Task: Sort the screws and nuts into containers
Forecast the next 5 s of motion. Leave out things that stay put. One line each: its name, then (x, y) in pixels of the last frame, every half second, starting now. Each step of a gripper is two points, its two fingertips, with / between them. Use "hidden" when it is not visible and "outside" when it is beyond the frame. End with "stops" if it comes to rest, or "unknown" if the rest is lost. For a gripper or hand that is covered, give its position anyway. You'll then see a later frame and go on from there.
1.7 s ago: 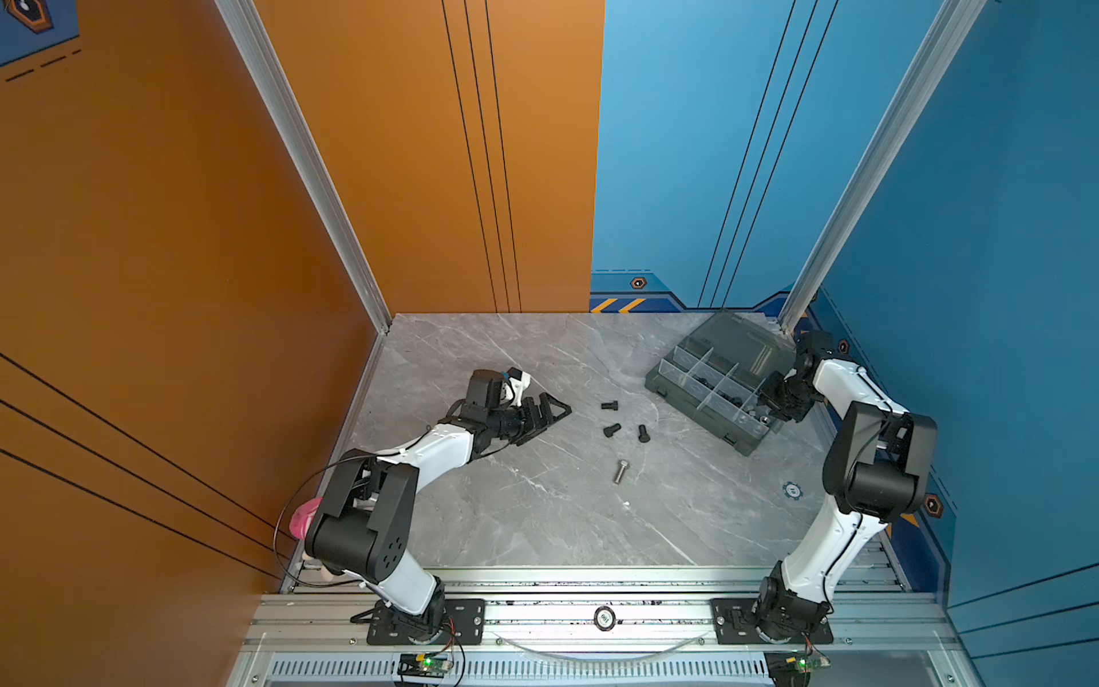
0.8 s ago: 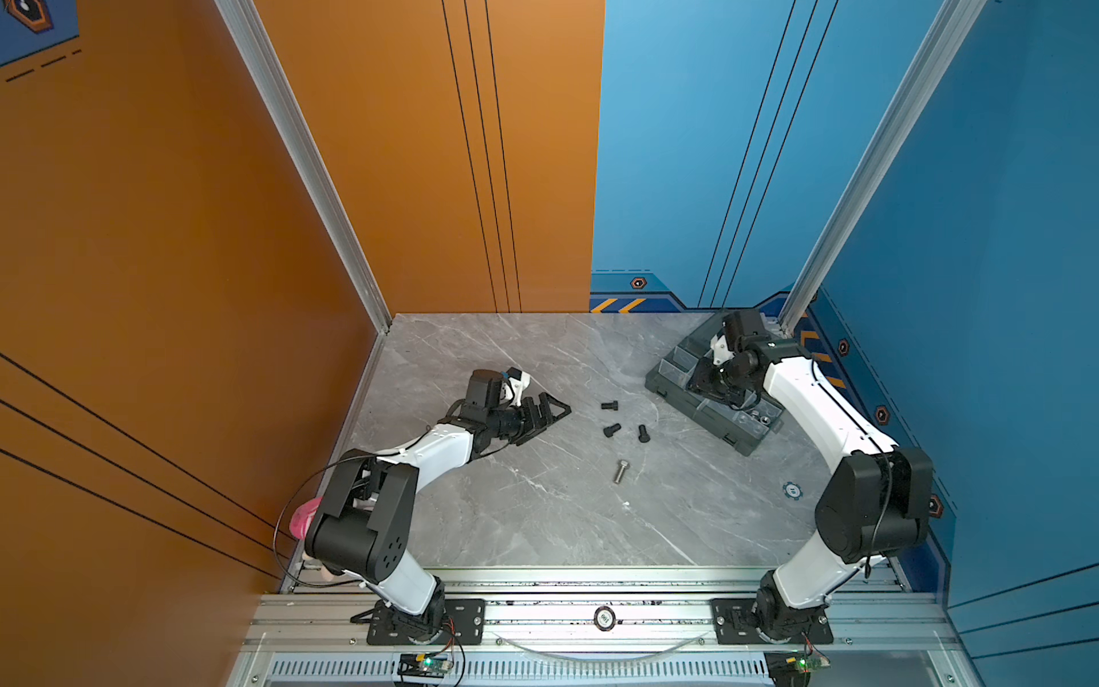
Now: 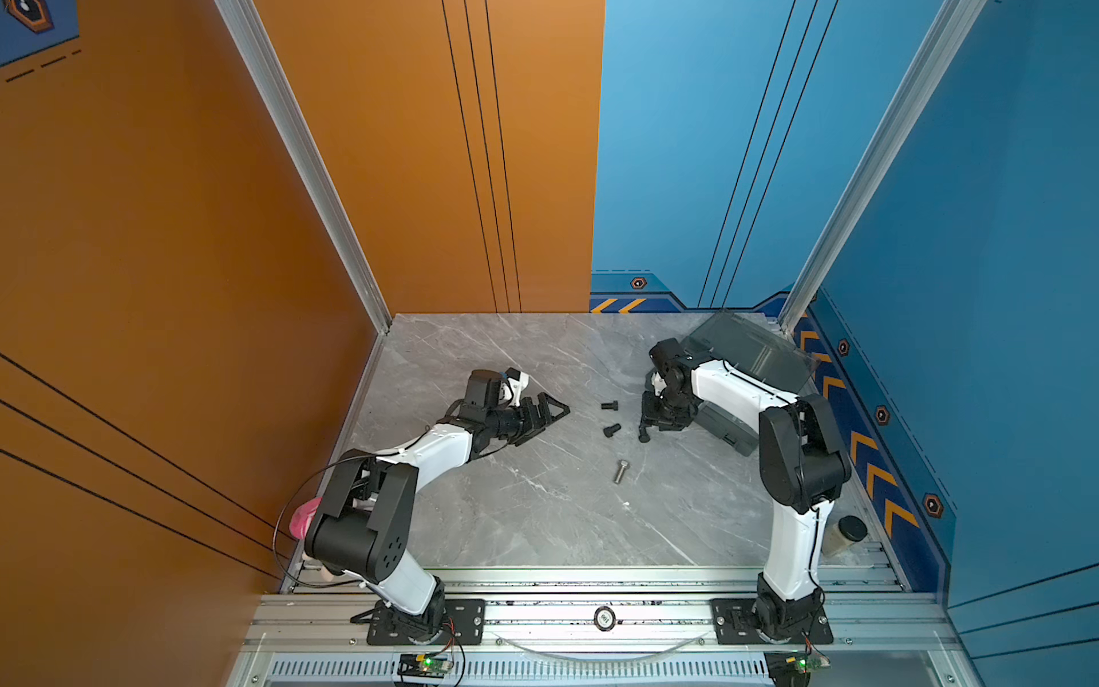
robot's right gripper: (642, 426)/(659, 428) (634, 430)/(652, 432) (635, 435)/(652, 437) (635, 439)/(651, 441) (639, 439)/(648, 440) (646, 429)/(654, 431) (681, 371)/(689, 373) (679, 381)/(687, 384) (679, 382)/(687, 385) (679, 385)/(691, 390) (669, 366)/(683, 370)

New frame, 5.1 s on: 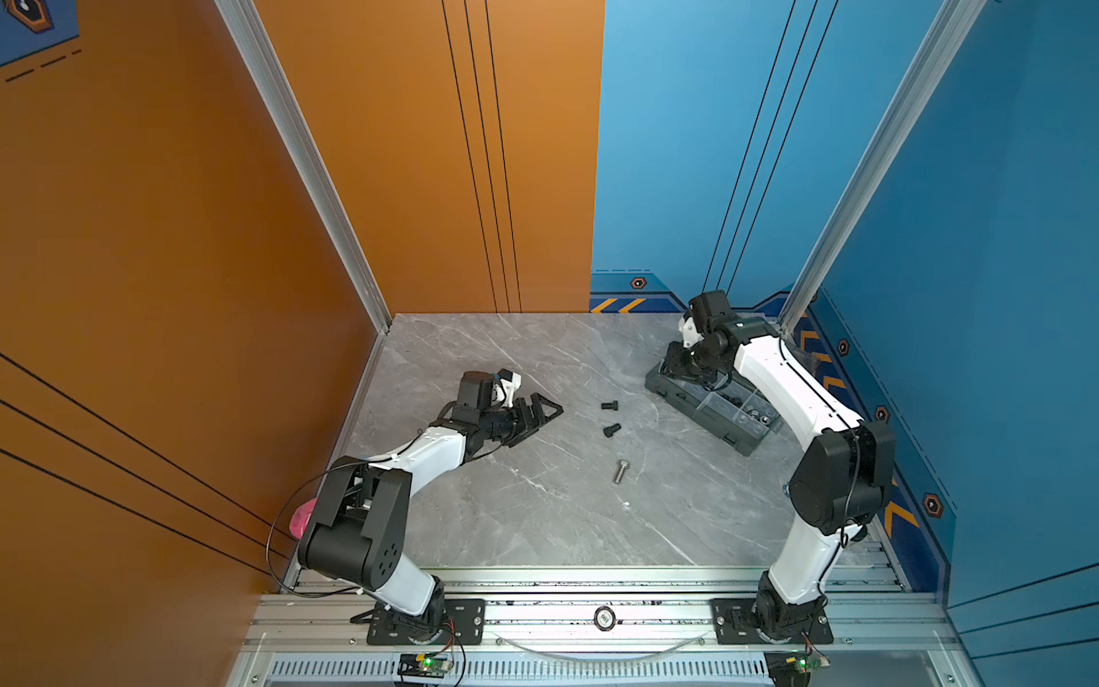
robot's right gripper: (662, 372)/(676, 376) (621, 412)/(637, 416) (607, 427)/(624, 431) (602, 426)/(618, 434) (602, 426)/(617, 435) (610, 430)/(623, 436) (616, 433)/(626, 437) (630, 432)/(639, 435) (670, 375)/(679, 377) (687, 377)/(696, 375) (687, 386)/(696, 384)

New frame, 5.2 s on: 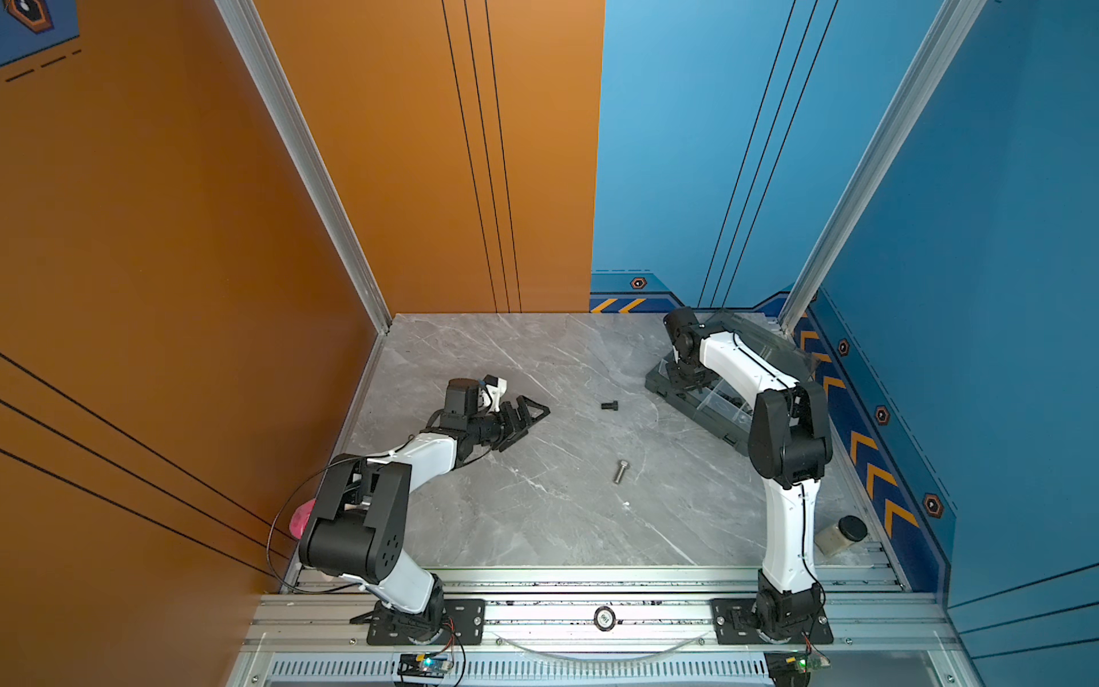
black bolt: (610, 405) (610, 405) (610, 405) (610, 405) (610, 405) (610, 405) (610, 406) (610, 408) (613, 405) (638, 380) (682, 368)
robot's right gripper: (687, 386)/(696, 384) (683, 389)/(695, 386) (670, 382)/(688, 381) (617, 376)/(636, 374) (616, 391)/(629, 380) (606, 406)/(616, 393) (605, 414)/(614, 401) (608, 412)/(614, 405) (611, 417)/(616, 412) (638, 376)/(644, 374) (678, 368)/(686, 367)

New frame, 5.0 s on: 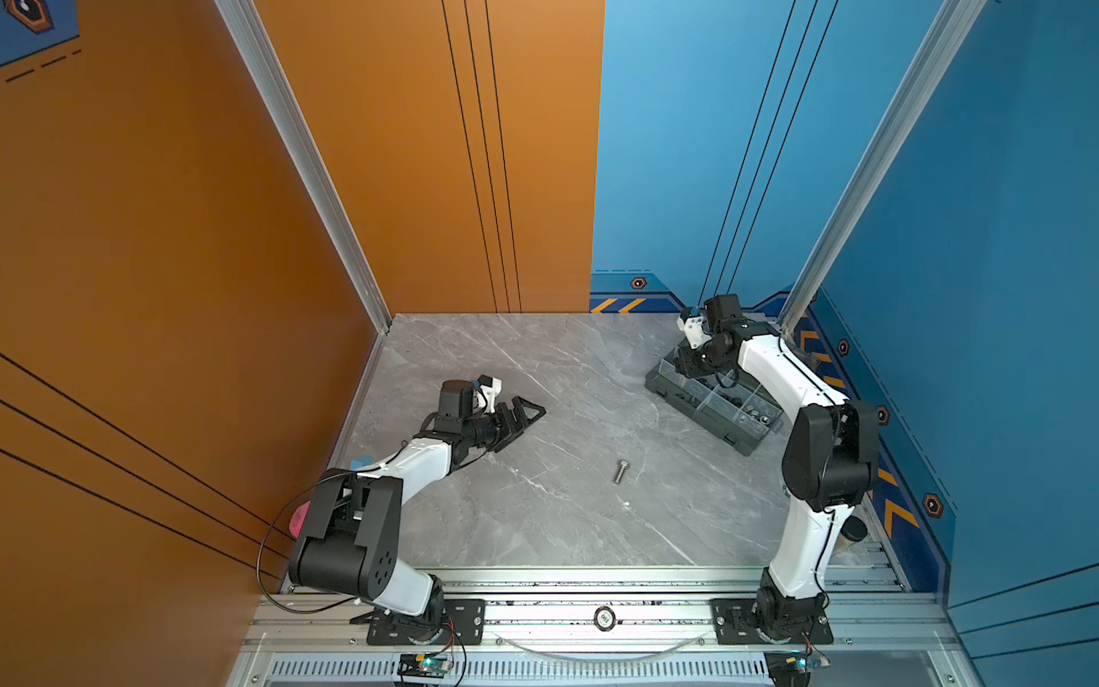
black bolt: (682, 368) (684, 381) (685, 392) hidden hidden (685, 395) stops
silver bolt: (620, 471) (620, 471) (620, 471) (620, 471) (620, 471) (620, 471) (620, 471) (620, 471) (620, 471) (621, 463) (671, 438)
robot's right gripper: (678, 368)/(686, 367) (682, 383)/(690, 382) (681, 387)/(696, 384) (664, 388)/(685, 387) (633, 447)/(655, 456) (618, 457)/(639, 468) (616, 460)/(635, 470) (615, 462)/(631, 470) (619, 464)/(627, 469) (617, 460)/(625, 464) (665, 420)/(673, 425)

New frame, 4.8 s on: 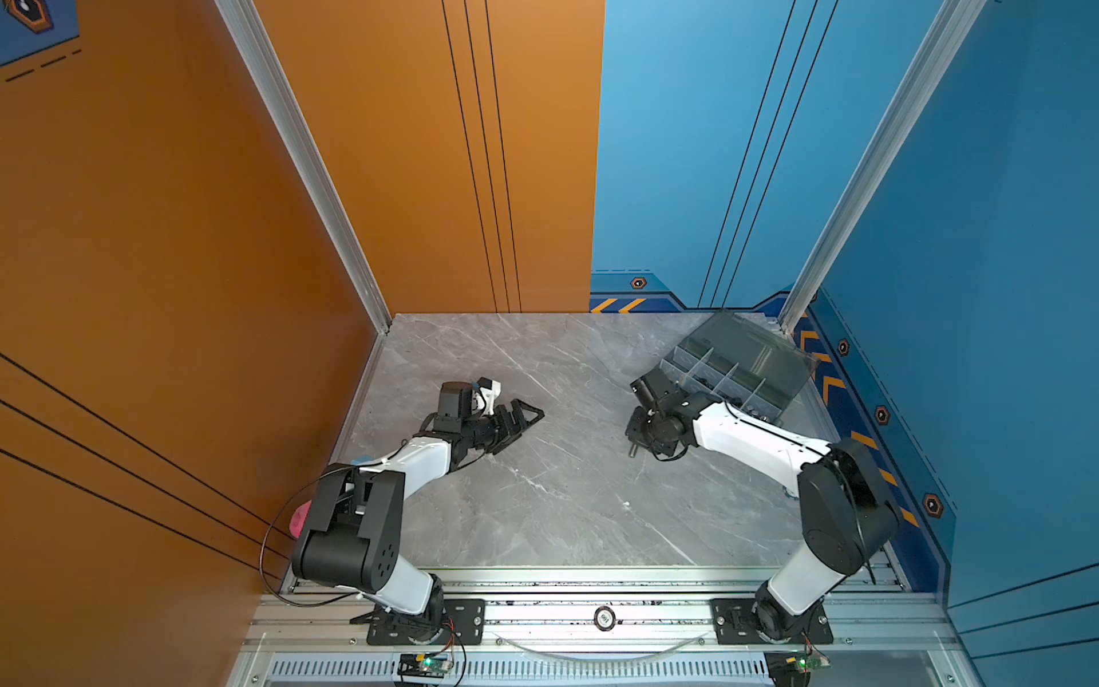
silver bolt: (635, 447) (725, 424) (723, 398) hidden hidden hidden hidden (725, 419) (725, 419) hidden hidden
robot's left gripper: (521, 433)/(543, 414) (521, 432)/(542, 414) (521, 432)/(542, 414) (521, 432)/(542, 413) (520, 432)/(542, 413) (520, 432)/(542, 414) (519, 432)/(541, 414) (504, 411)/(532, 399) (464, 402)/(504, 400) (445, 405)/(489, 406) (431, 404)/(474, 403)
robot's right gripper: (634, 436)/(642, 440) (722, 416)/(729, 422) (727, 395)/(736, 397) (728, 393)/(736, 389) (725, 401)/(733, 396) (721, 410)/(728, 405) (717, 416)/(729, 408) (716, 391)/(736, 384) (732, 403)/(760, 406) (704, 410)/(742, 412) (701, 411)/(742, 411)

